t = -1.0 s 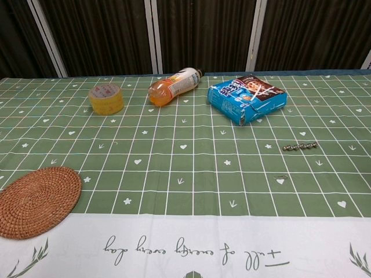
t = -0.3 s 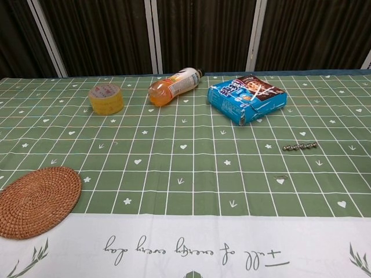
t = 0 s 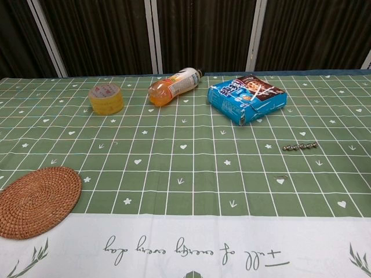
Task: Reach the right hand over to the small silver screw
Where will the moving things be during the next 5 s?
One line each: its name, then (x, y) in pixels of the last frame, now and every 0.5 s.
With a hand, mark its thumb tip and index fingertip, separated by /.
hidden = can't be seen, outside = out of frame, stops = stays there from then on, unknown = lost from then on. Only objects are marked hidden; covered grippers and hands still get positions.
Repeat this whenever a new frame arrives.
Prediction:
silver magnetic bead chain: (300, 147) (300, 147) (300, 147) (300, 147) (300, 147) (300, 147) (301, 146) (297, 143) (289, 137) (285, 133) (279, 142)
right robot hand: outside (341, 135)/(332, 108) (304, 137)/(299, 120) (293, 144)/(289, 130) (287, 147)/(286, 136) (286, 149)/(285, 141) (287, 150)/(286, 144) (284, 144)/(285, 139) (279, 132)/(280, 127) (279, 119)/(280, 113) (274, 125)/(275, 118)

